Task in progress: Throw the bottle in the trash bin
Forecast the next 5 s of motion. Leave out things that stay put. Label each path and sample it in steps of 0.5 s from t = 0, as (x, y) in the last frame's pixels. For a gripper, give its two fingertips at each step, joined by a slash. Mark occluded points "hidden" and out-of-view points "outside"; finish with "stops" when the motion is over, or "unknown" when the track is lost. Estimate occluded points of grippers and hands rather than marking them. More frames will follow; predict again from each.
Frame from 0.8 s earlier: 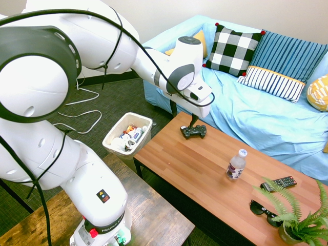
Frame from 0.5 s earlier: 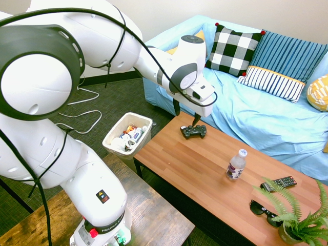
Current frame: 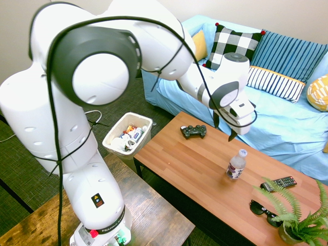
clear plastic bottle: (236, 165) (236, 165) (236, 165) (236, 165) (236, 165) (231, 161) (200, 139) (170, 118) (143, 106) (132, 119) (130, 116)
robot gripper: (216, 128)/(229, 141) (236, 142)/(247, 156) (236, 148)/(246, 162) (235, 151)/(244, 164) (235, 152)/(242, 162) (229, 149)/(234, 155) (196, 128)/(201, 133) (163, 106)/(168, 110) (135, 95)/(141, 98) (124, 110)/(129, 112) (126, 109)/(132, 111)

